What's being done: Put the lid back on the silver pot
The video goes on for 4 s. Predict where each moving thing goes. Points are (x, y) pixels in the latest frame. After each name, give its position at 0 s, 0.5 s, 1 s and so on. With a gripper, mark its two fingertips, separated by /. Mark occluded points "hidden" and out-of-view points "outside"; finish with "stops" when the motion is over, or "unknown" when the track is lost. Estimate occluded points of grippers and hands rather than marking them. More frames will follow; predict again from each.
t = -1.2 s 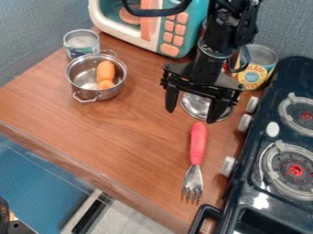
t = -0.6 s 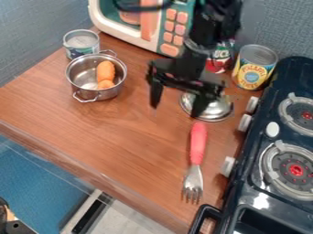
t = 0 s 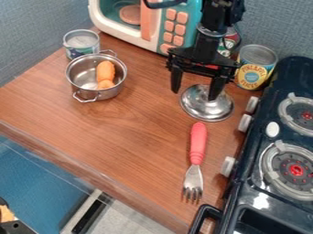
silver pot lid: (207, 102) (206, 102) (202, 102) (198, 102) (163, 90) (120, 75) (95, 67) (95, 69) (96, 70)
black robot gripper: (175, 93)/(211, 101) (185, 95)/(216, 102) (188, 96)/(211, 100) (192, 97)/(206, 98) (158, 86)/(171, 86) (116, 72)/(128, 72) (89, 65)/(104, 64) (85, 67)/(107, 66) (82, 69)/(111, 68)

